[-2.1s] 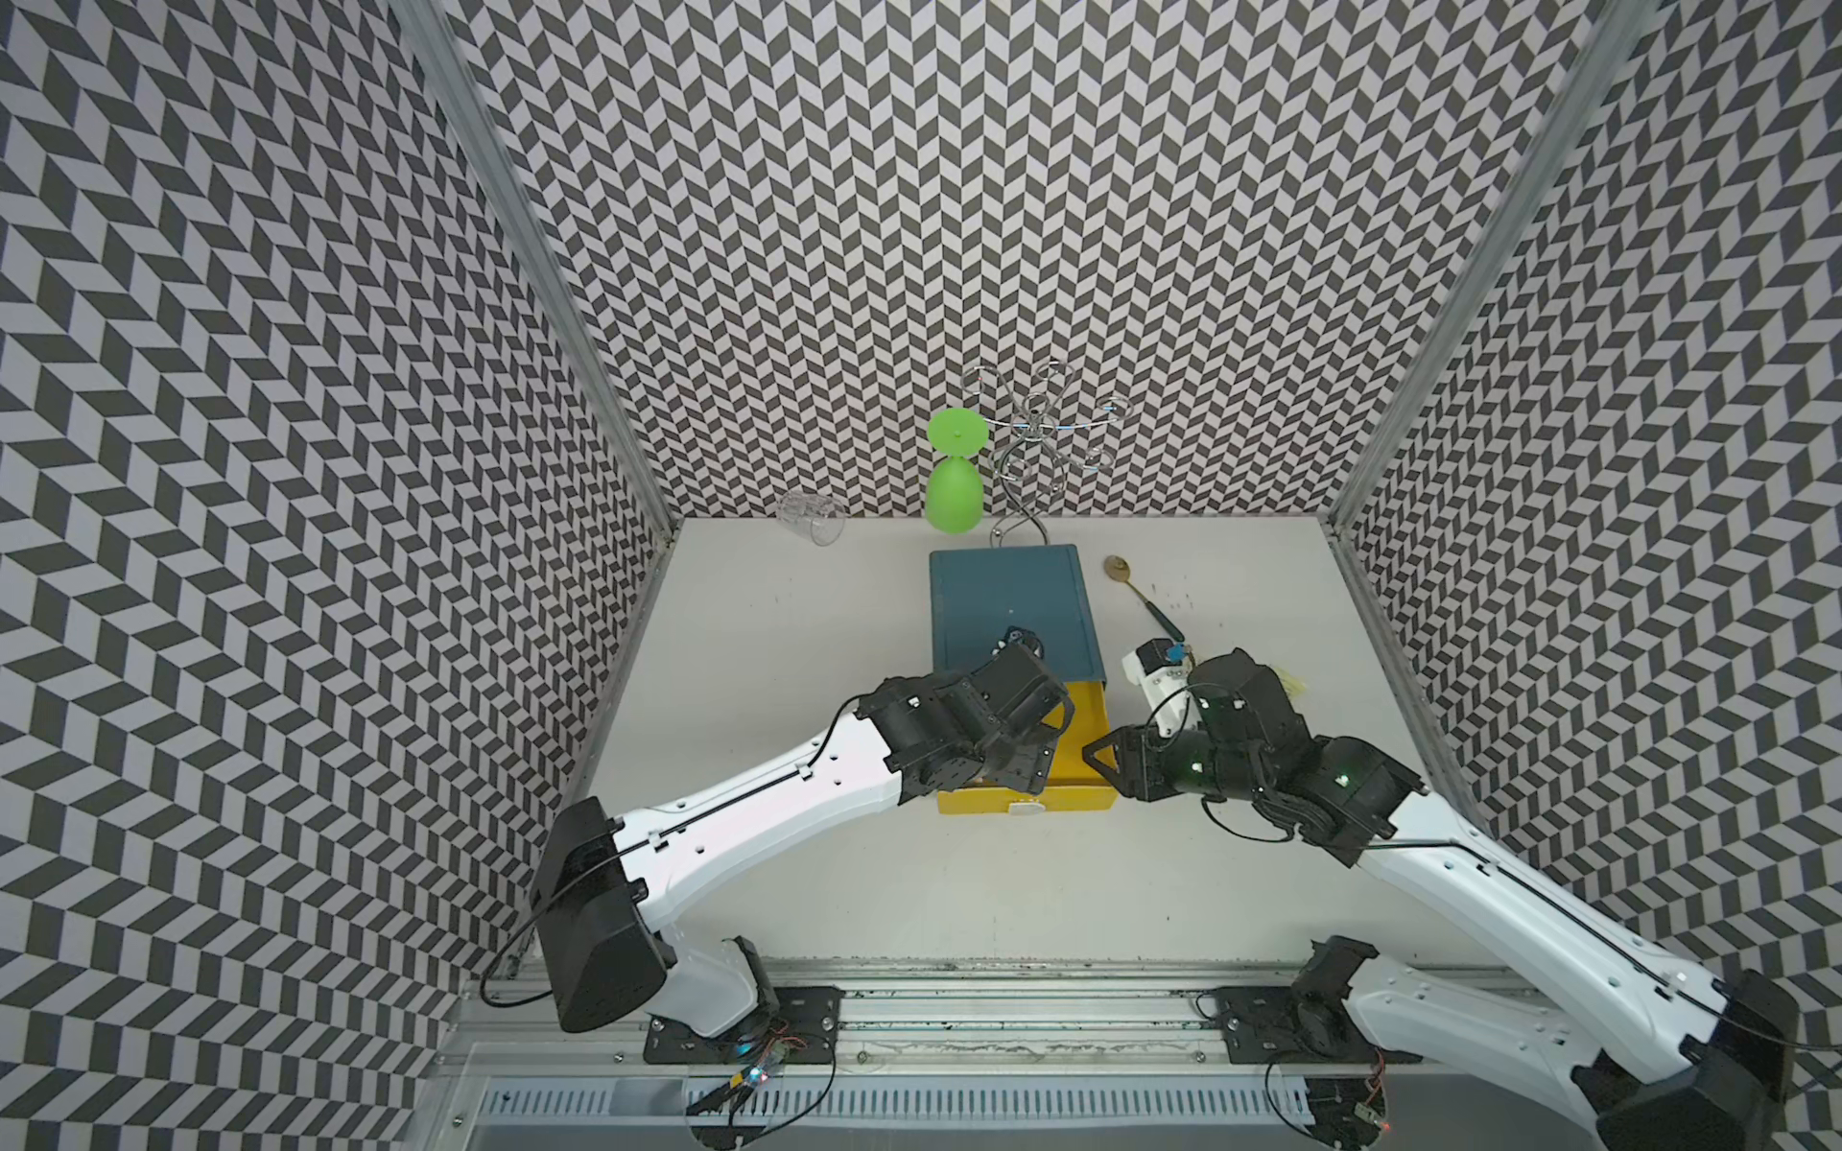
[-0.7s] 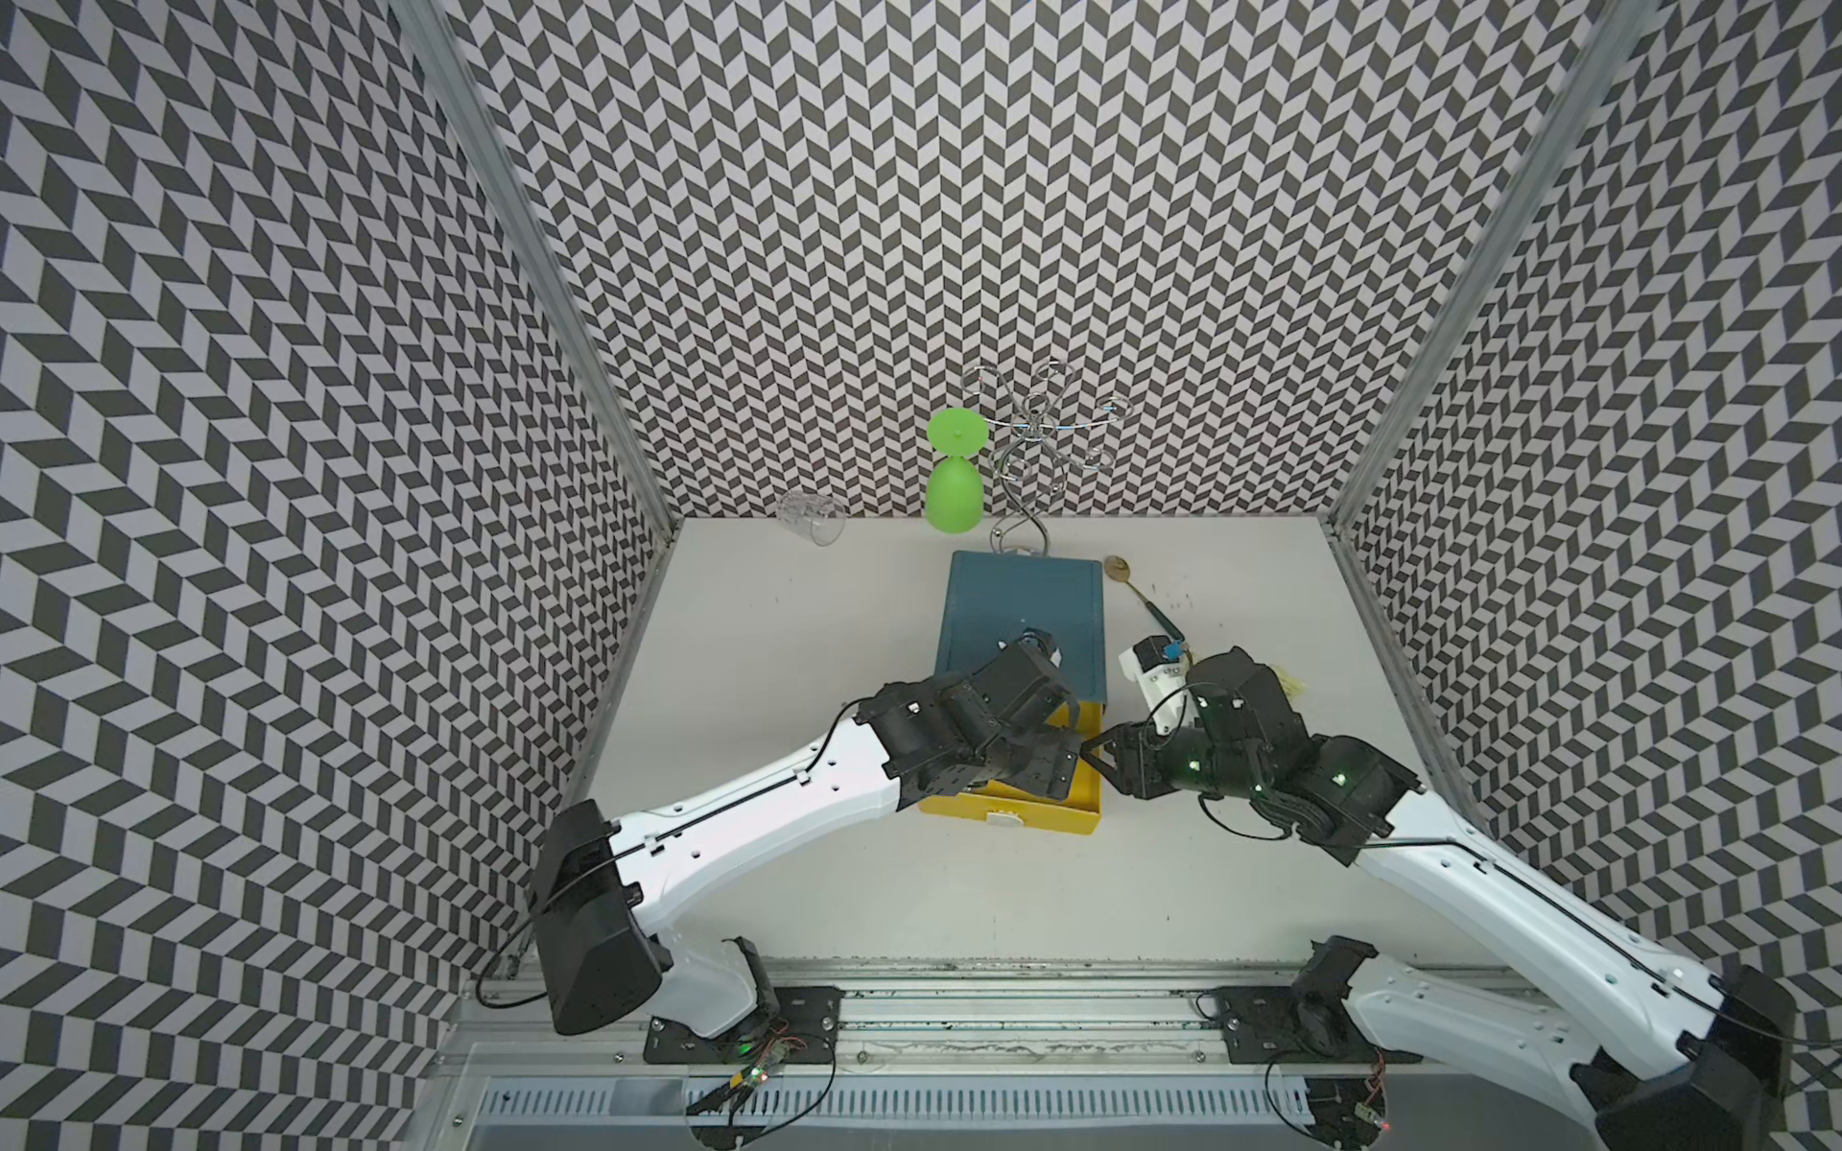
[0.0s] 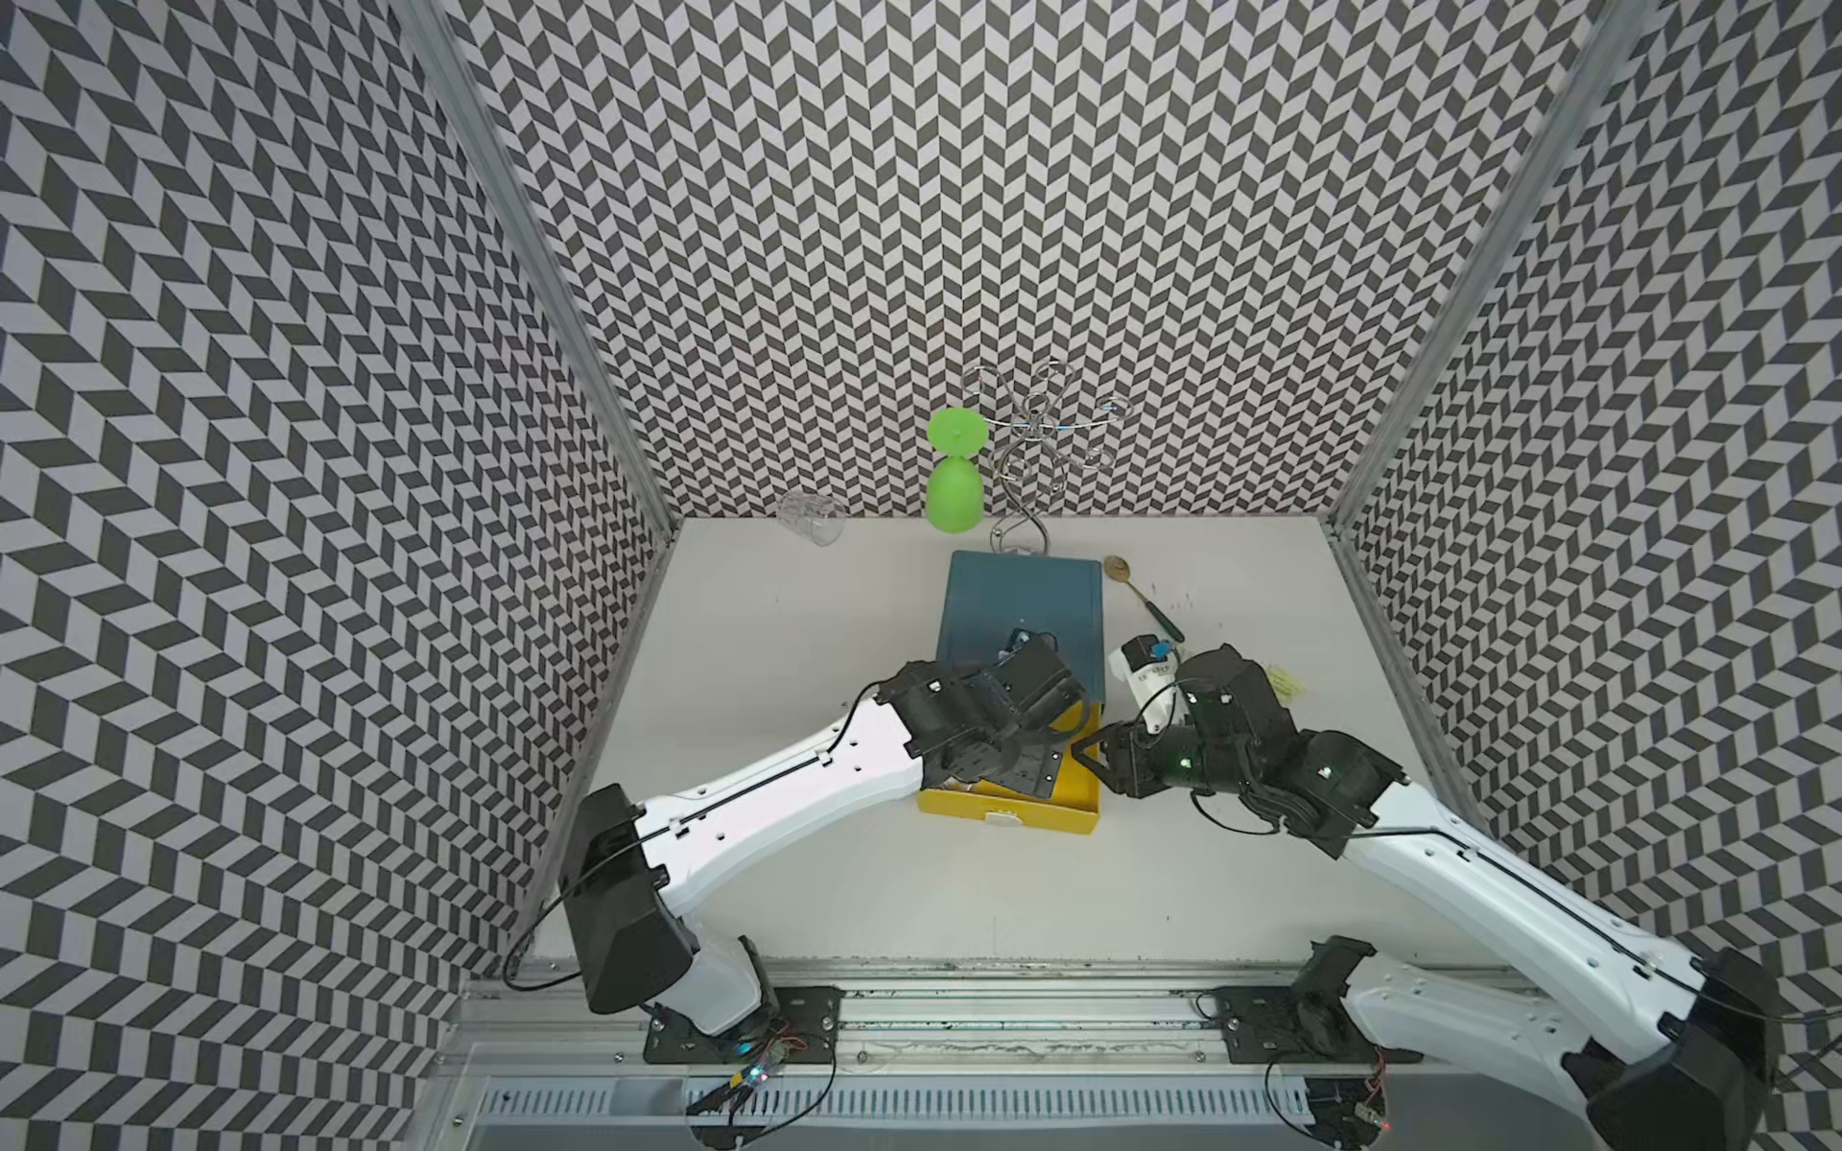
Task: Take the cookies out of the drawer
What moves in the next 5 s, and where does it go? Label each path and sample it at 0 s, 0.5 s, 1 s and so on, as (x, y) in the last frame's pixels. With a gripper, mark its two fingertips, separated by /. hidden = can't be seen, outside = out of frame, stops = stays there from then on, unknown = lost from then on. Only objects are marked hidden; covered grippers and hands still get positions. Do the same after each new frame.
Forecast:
robot's left gripper: (974, 737)/(1044, 761) (943, 745)/(1015, 766) (957, 746)/(1011, 760) (976, 741)/(997, 747) (988, 724)/(1000, 728) (993, 693)/(1006, 696) (875, 617)/(889, 617) (766, 669)/(777, 667) (769, 692)/(801, 688) (751, 597)/(811, 583) (954, 798)/(969, 800)
robot's right gripper: (1071, 752)/(1095, 745) (1056, 750)/(1080, 742) (1052, 748)/(1075, 739) (1051, 747)/(1074, 738) (1051, 746)/(1074, 738) (1051, 746)/(1074, 738) (1052, 744)/(1074, 736) (1051, 725)/(1076, 716) (1050, 722)/(1078, 712) (1069, 655)/(1105, 642) (1013, 585)/(1026, 581)

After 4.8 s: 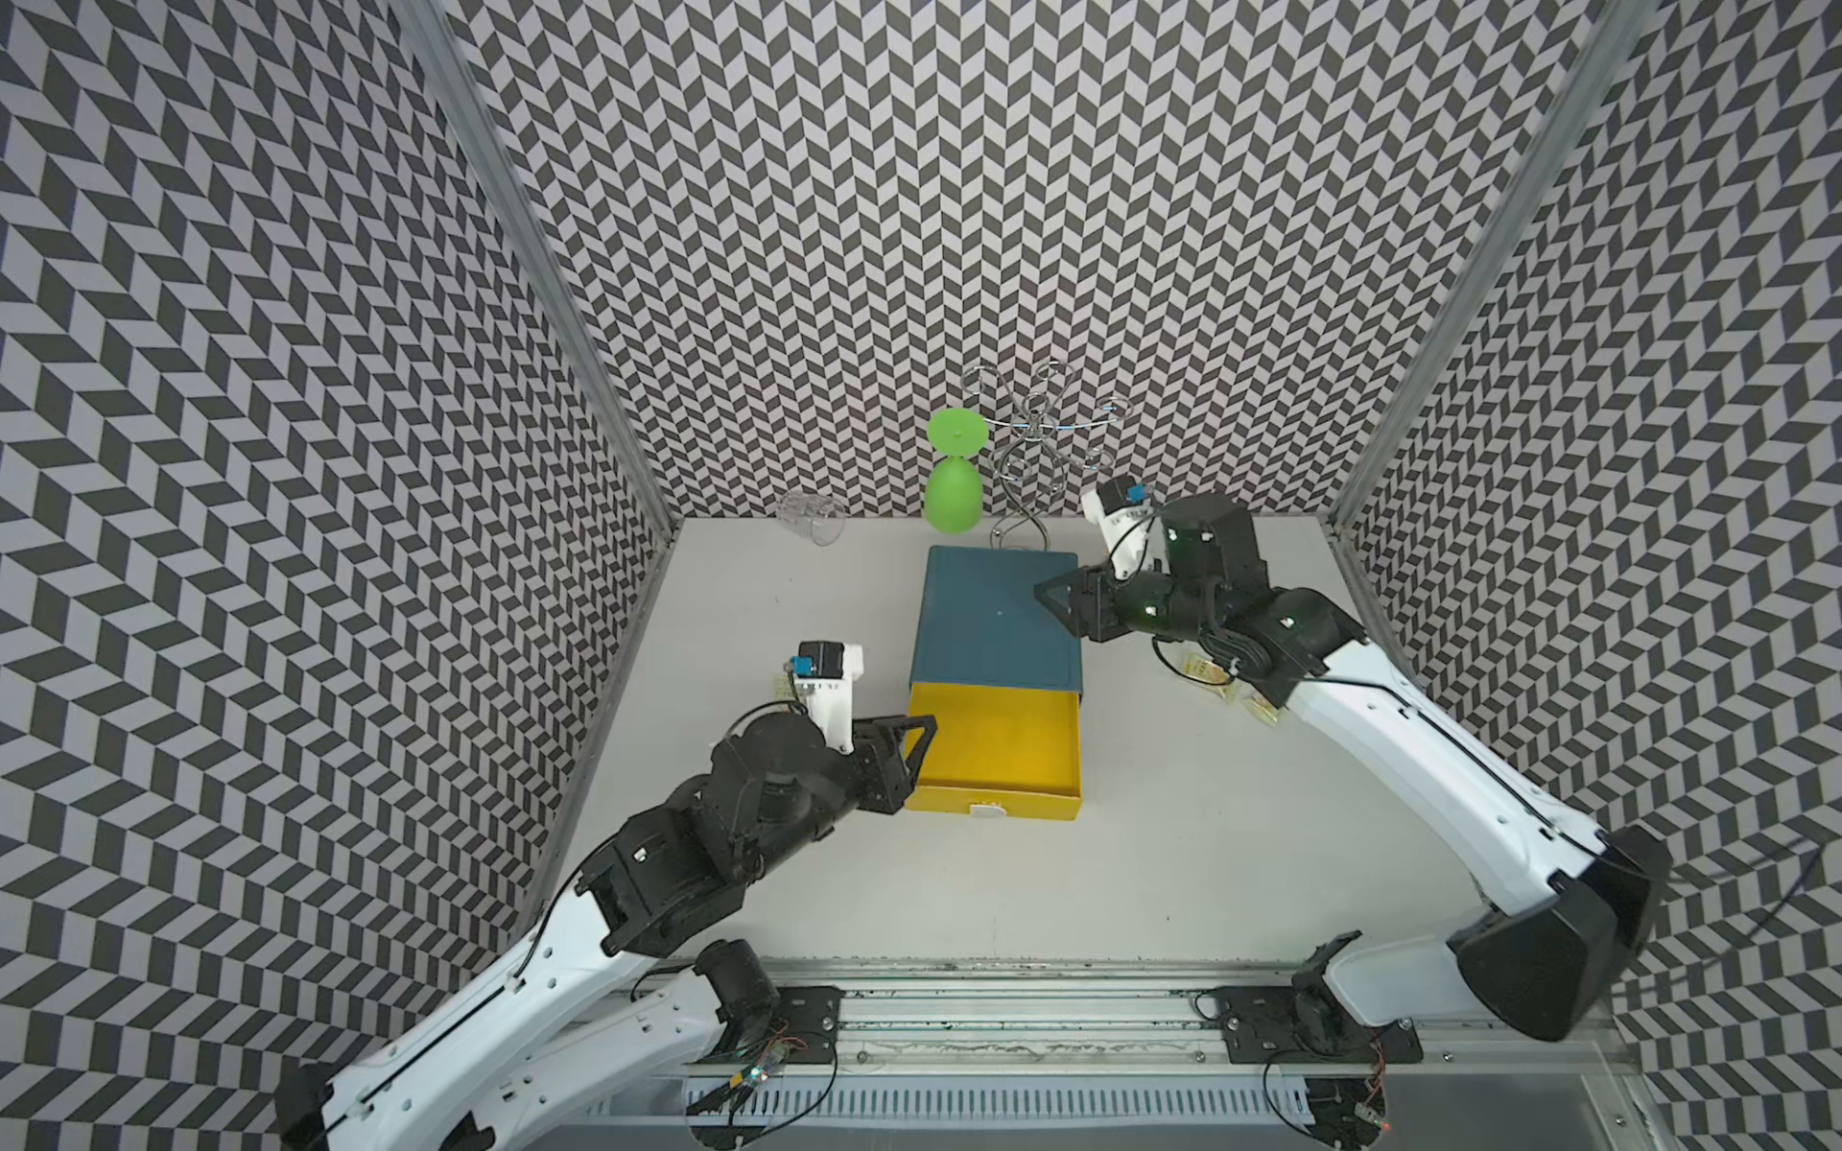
yellow drawer: (990, 748) (990, 748) (993, 721) (999, 667) stops
robot's left gripper: (906, 719)/(932, 720) (991, 845)/(1000, 847) (971, 776)/(981, 774) (978, 723)/(993, 719) (973, 712)/(999, 702) (975, 727)/(1005, 716) (961, 784)/(986, 770) (977, 779)/(989, 759) (999, 760)/(1010, 741) (997, 746)/(1002, 739) (993, 745)/(993, 744)
robot's right gripper: (1036, 591)/(1064, 583) (1008, 603)/(1016, 601) (1003, 599)/(1010, 597) (1002, 599)/(1007, 596) (998, 600)/(1004, 597) (993, 602)/(1003, 597) (995, 603)/(1015, 595) stops

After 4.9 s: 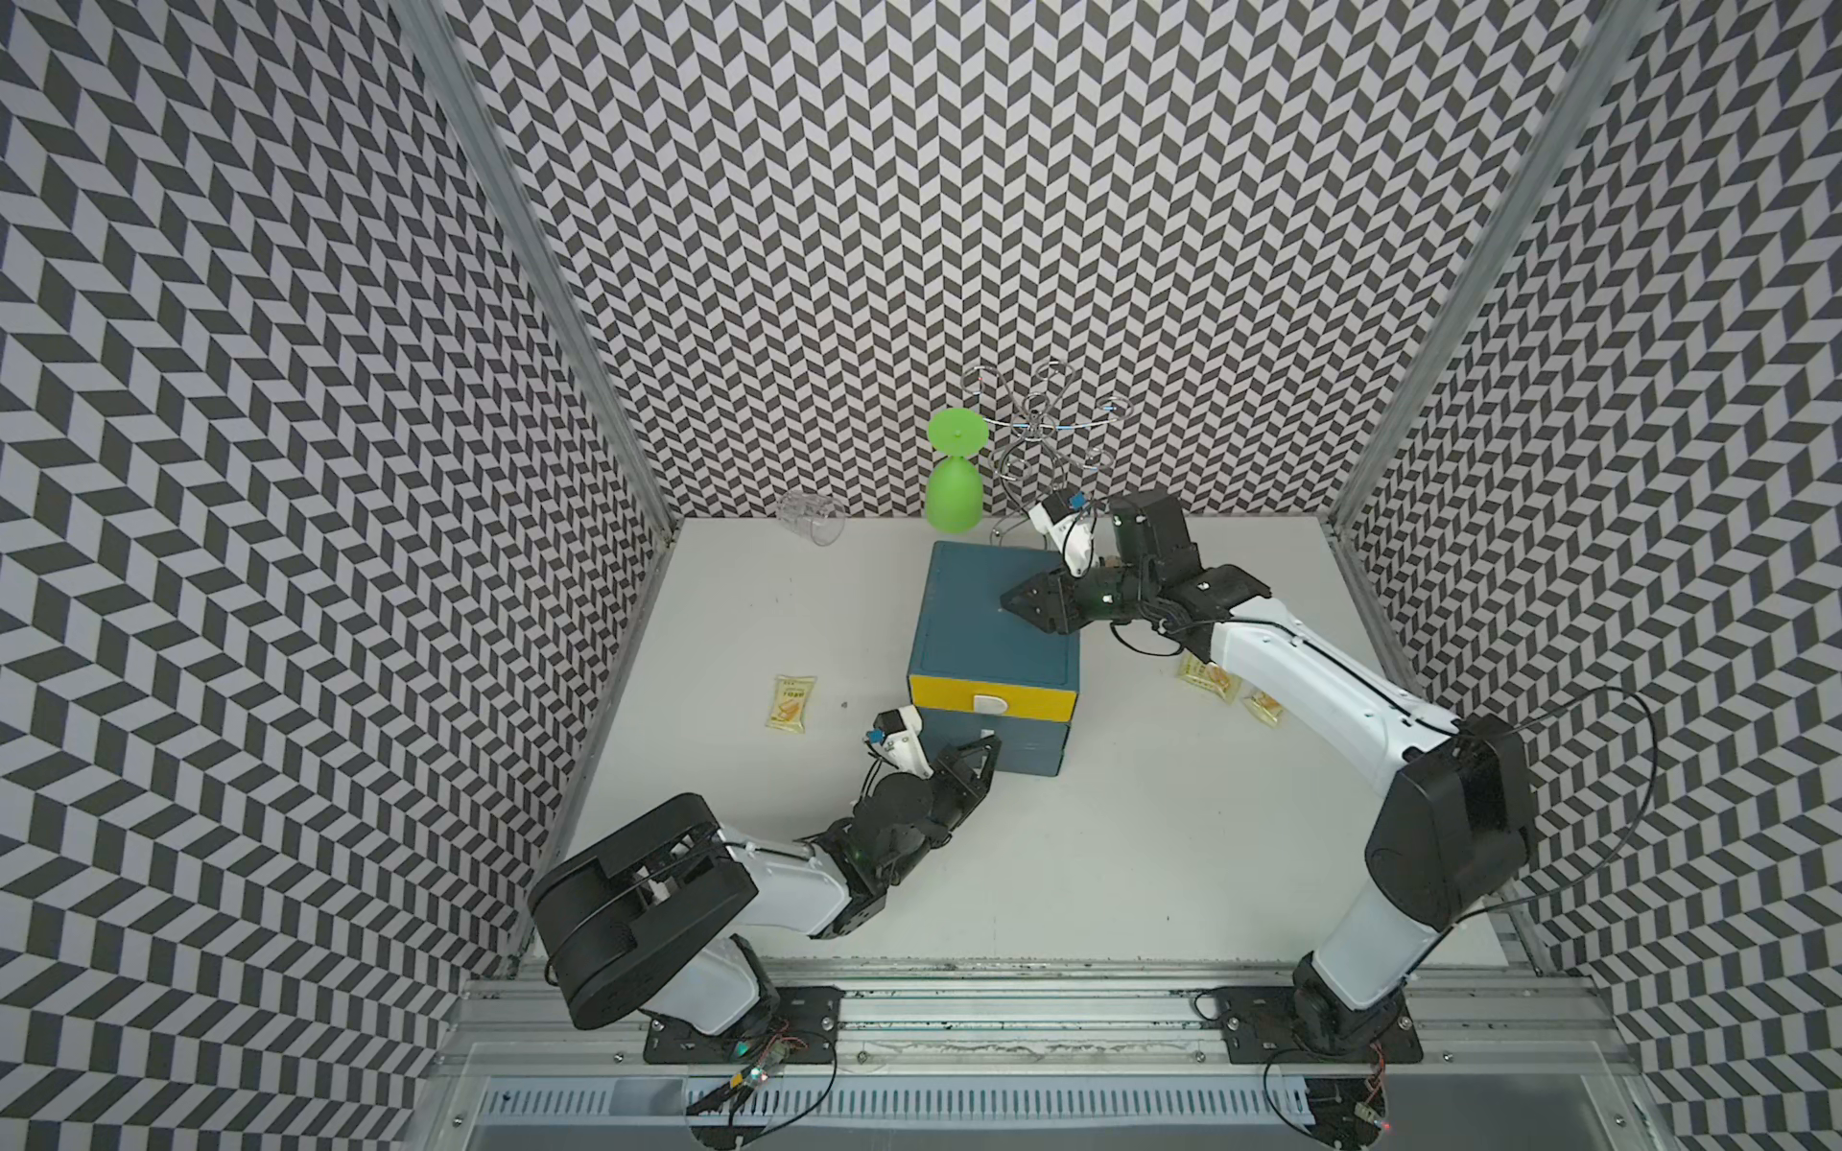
teal drawer: (993, 696) (987, 735) (984, 760) (984, 771) stops
robot's left gripper: (995, 741)/(995, 740) (986, 791)/(986, 790) (984, 835)/(985, 835) (985, 850)/(986, 850) (973, 874)/(993, 861) (1000, 878)/(1035, 871) (964, 718)/(1022, 720) (980, 747)/(1033, 760) (992, 769)/(1044, 784) (1000, 770)/(1051, 784) (997, 796)/(1050, 811)

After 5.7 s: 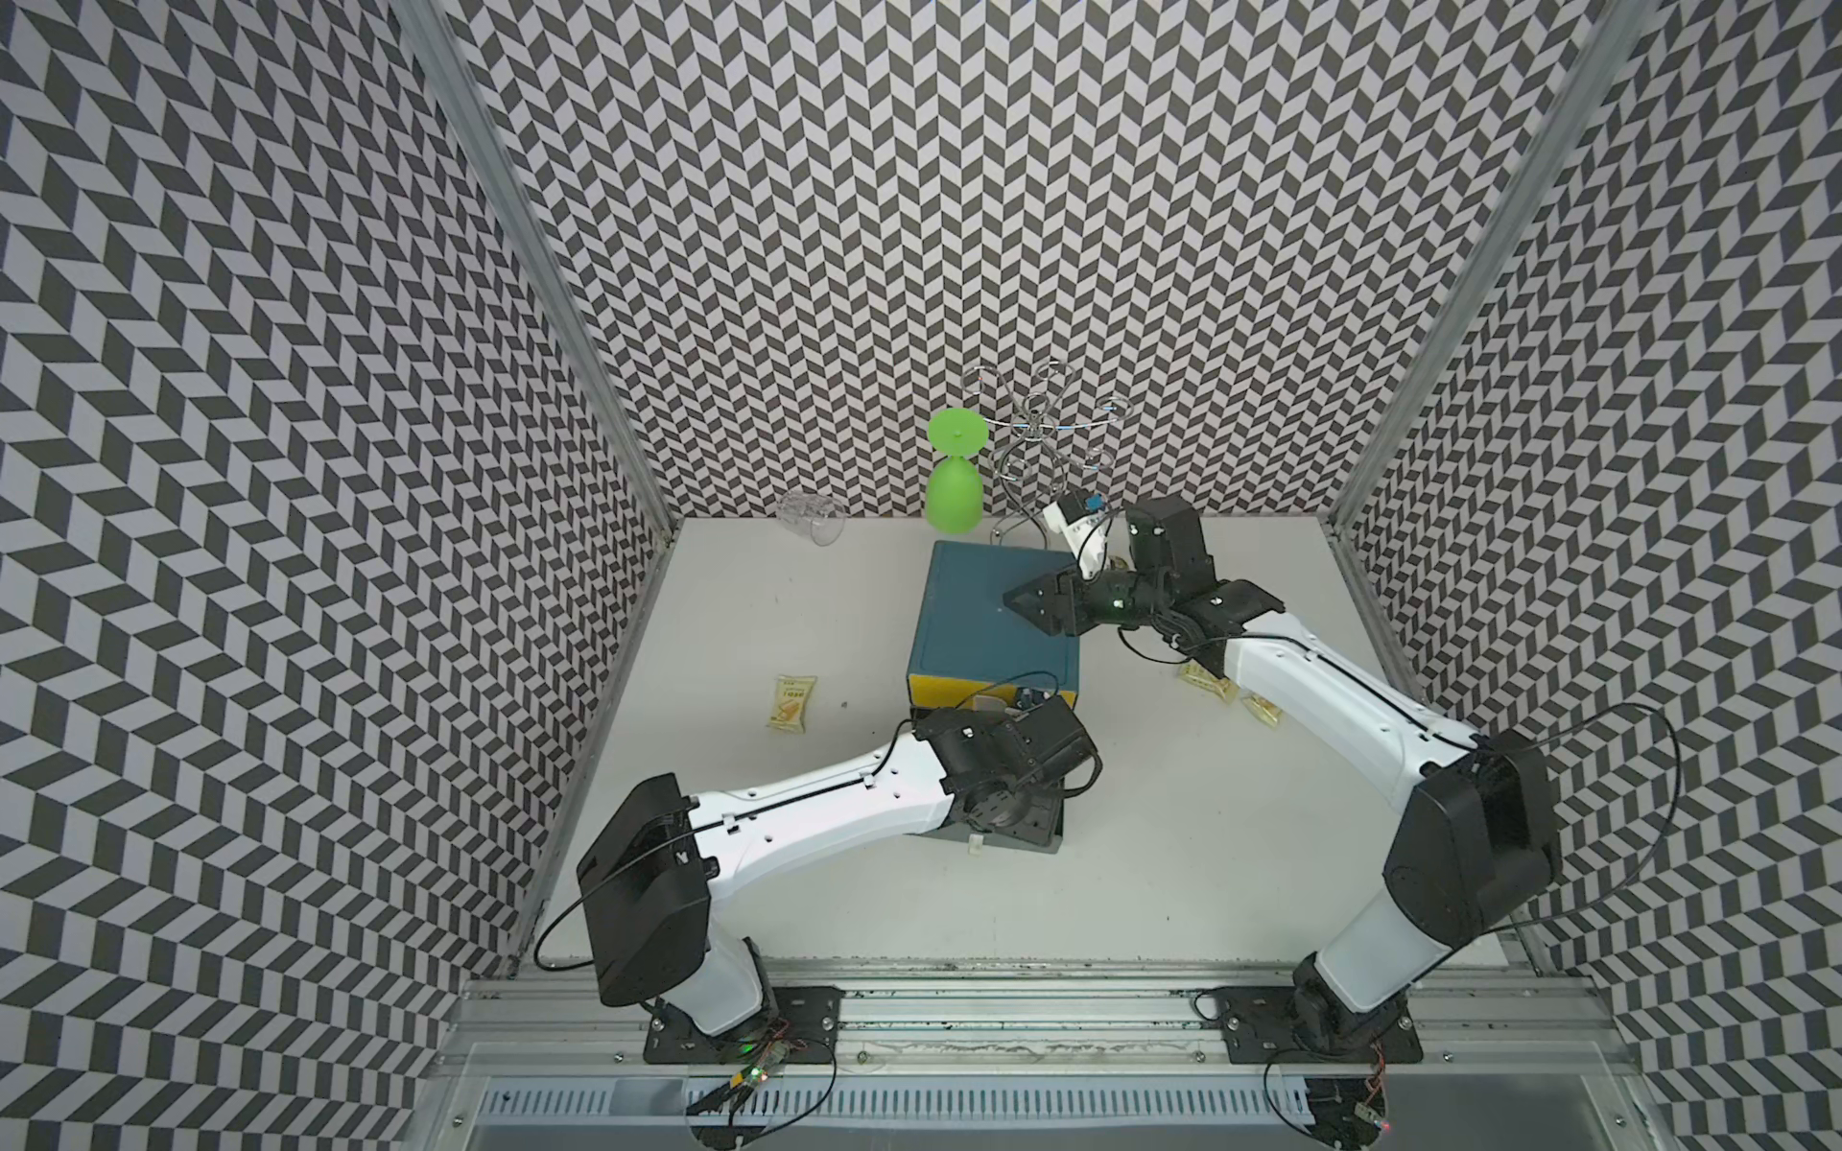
robot's left gripper: (992, 801)/(1043, 816) (995, 794)/(1045, 808) (1005, 790)/(1037, 800) (1013, 790)/(1020, 792) (1006, 782)/(1007, 782) (996, 754)/(1032, 765) (1010, 749)/(1051, 760) (1011, 790)/(1052, 801) (993, 797)/(1031, 807) stops

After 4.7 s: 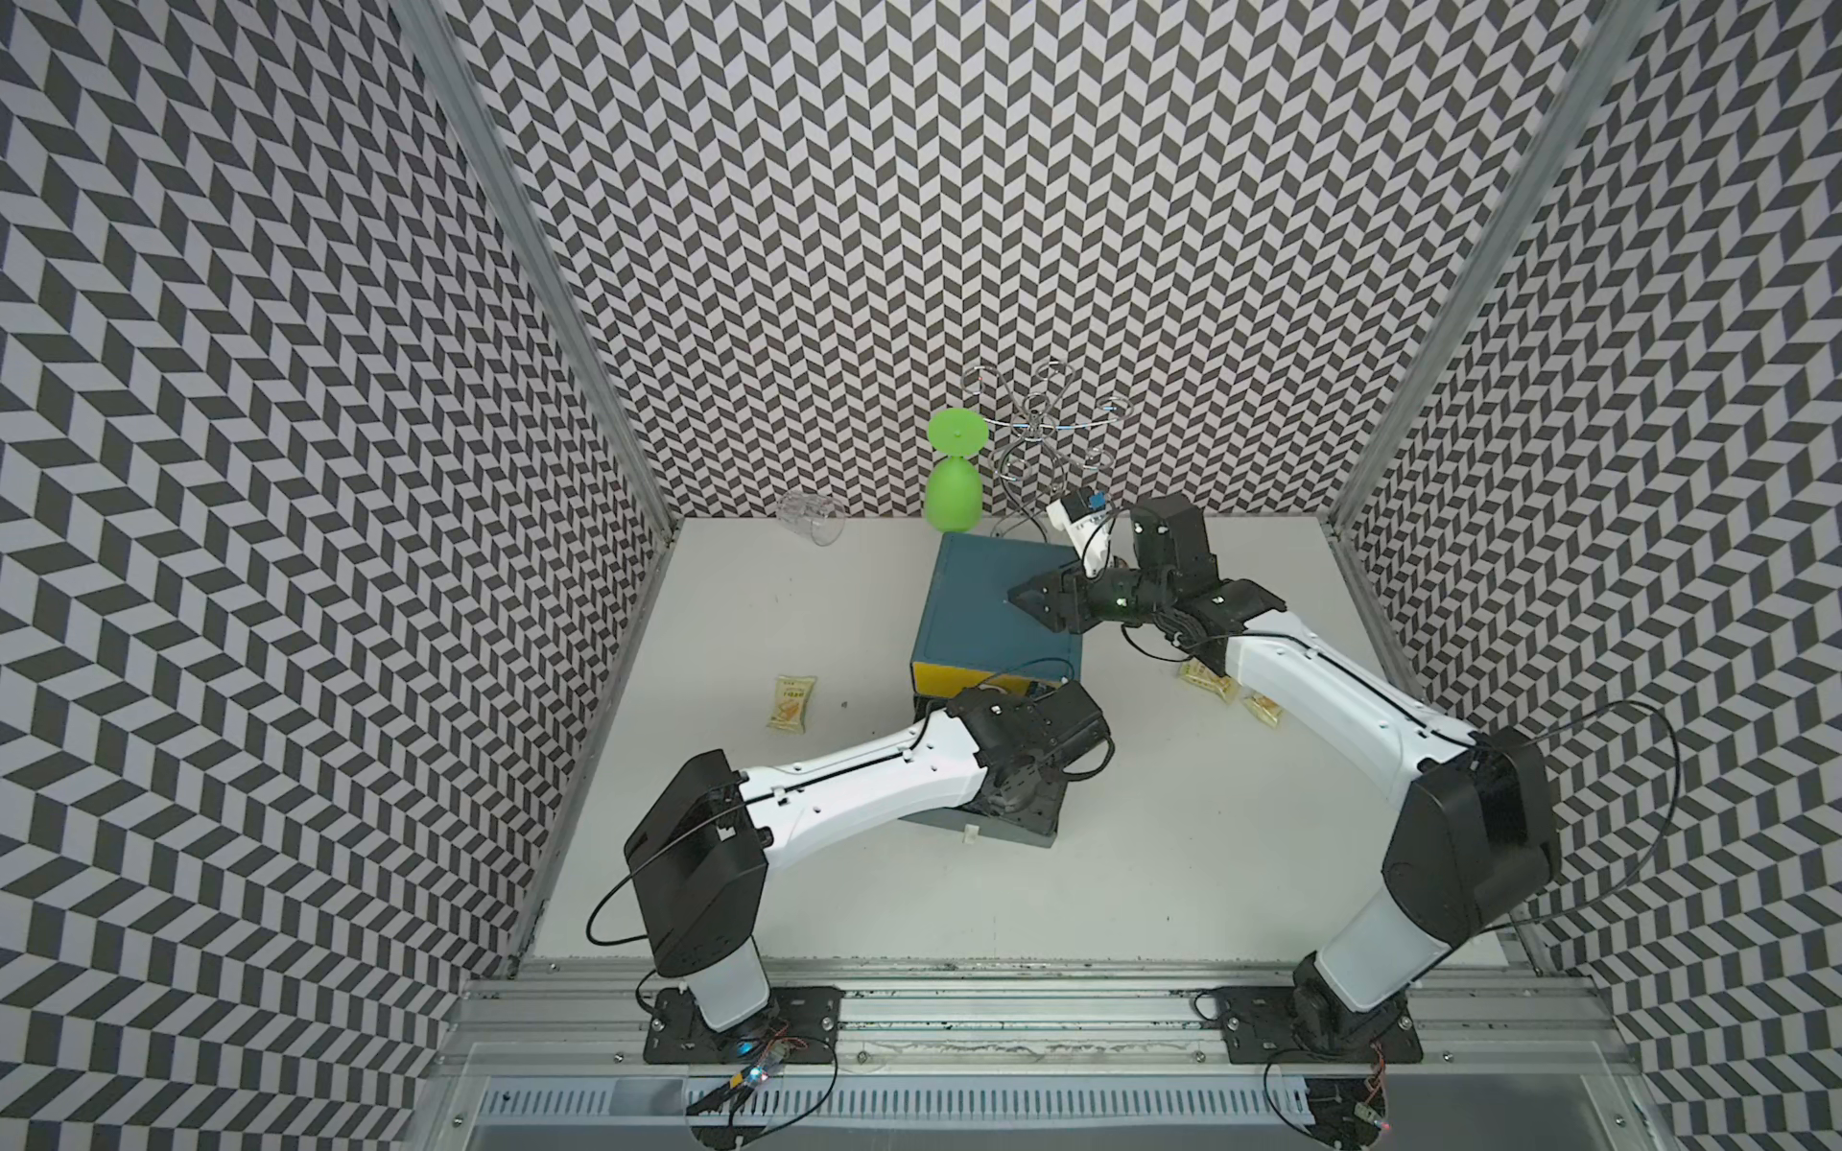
robot's left gripper: (989, 793)/(1040, 812) (997, 788)/(1043, 804) (1007, 790)/(1035, 800) (992, 783)/(1013, 790) (983, 769)/(1013, 780) (989, 785)/(1038, 803) (998, 790)/(1038, 804) (1007, 787)/(1029, 795) (991, 765)/(1008, 771) (987, 756)/(1004, 762) (970, 759)/(989, 764)

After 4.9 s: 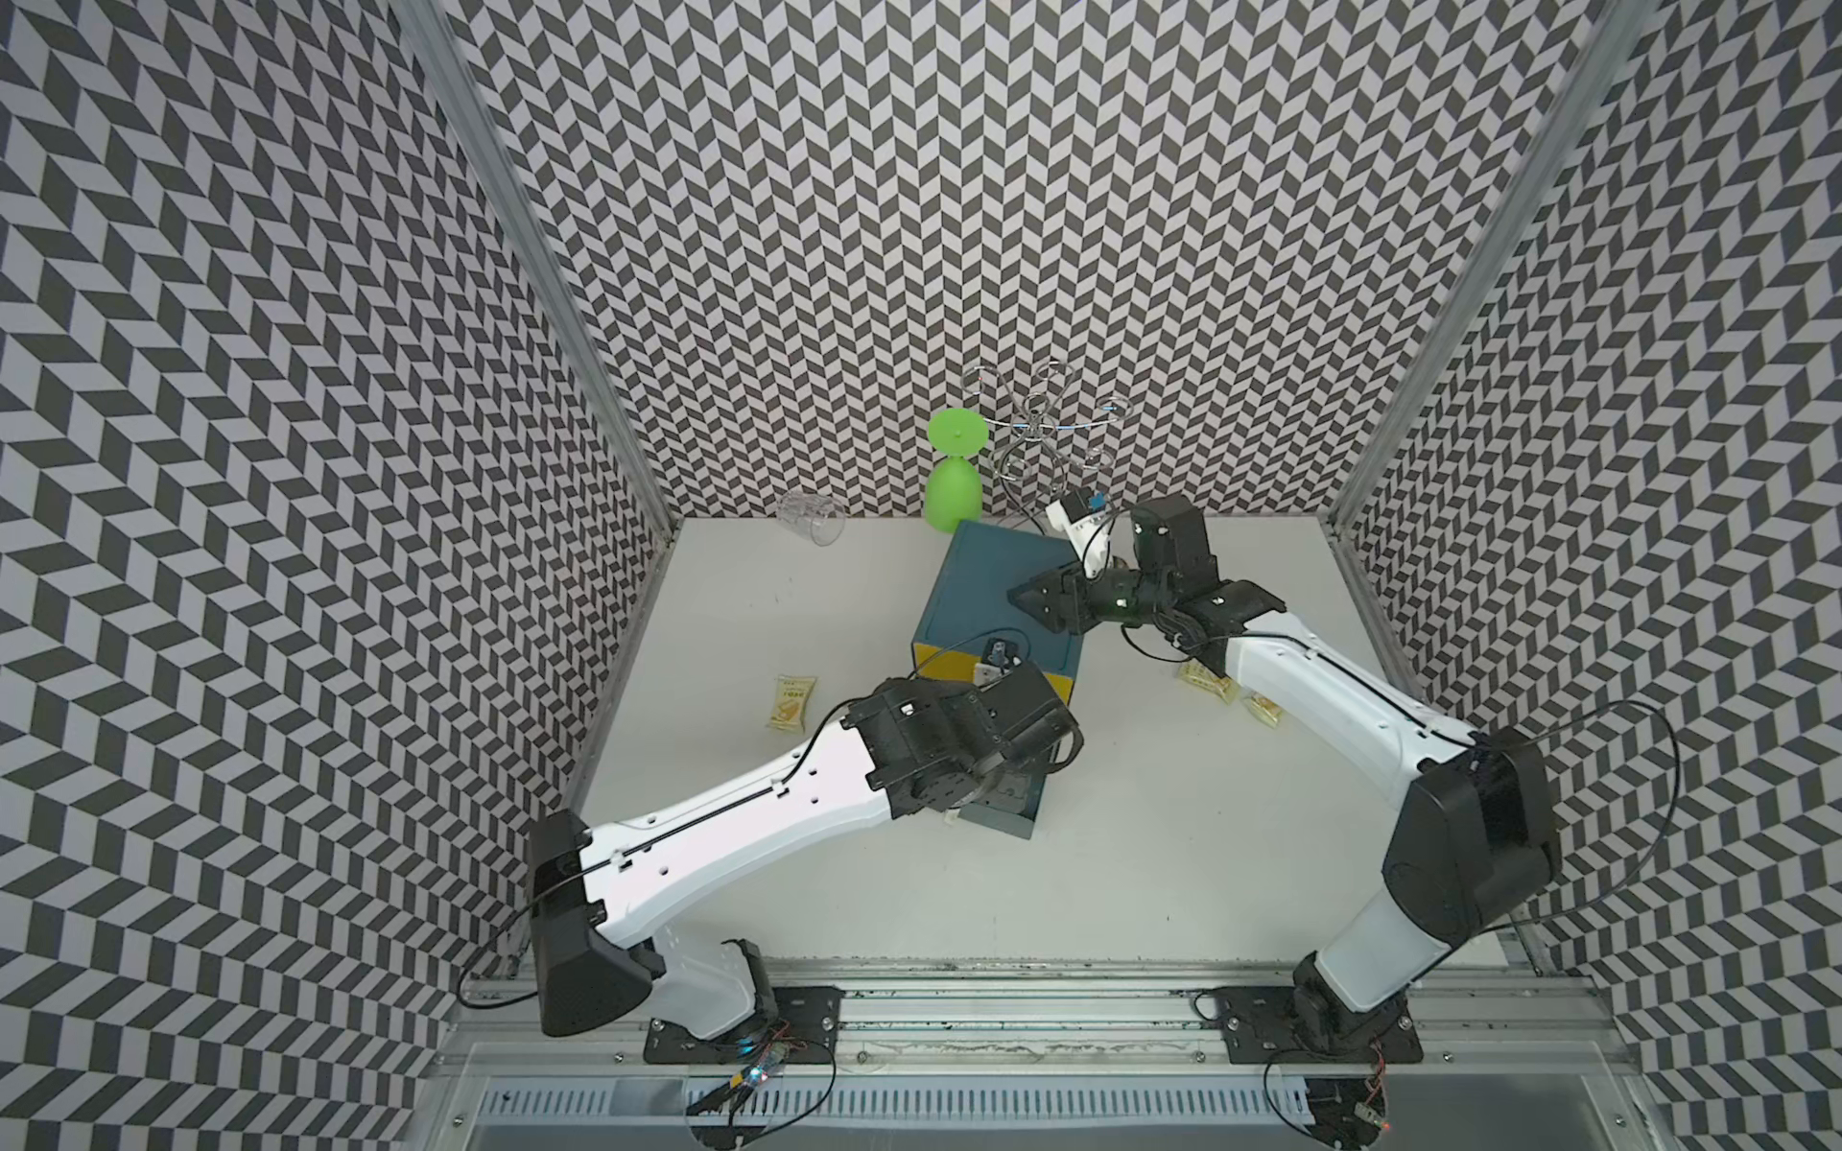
robot's left gripper: (982, 759)/(1000, 764) (867, 688)/(888, 687) (829, 643)/(846, 642) (826, 655)/(863, 648) (886, 673)/(921, 672) (899, 733)/(925, 732) (956, 763)/(972, 766) (950, 759)/(976, 763) (937, 715)/(970, 721) (934, 753)/(960, 759) (910, 739)/(943, 746)
robot's right gripper: (1010, 595)/(1032, 585) (1012, 594)/(1034, 584) (1015, 594)/(1038, 585) (1023, 596)/(1048, 588) (1033, 606)/(1063, 594) (966, 756)/(993, 738) (976, 767)/(1008, 752) (976, 765)/(1009, 749) (980, 758)/(1015, 744) (970, 752)/(1005, 739) (962, 747)/(997, 734)

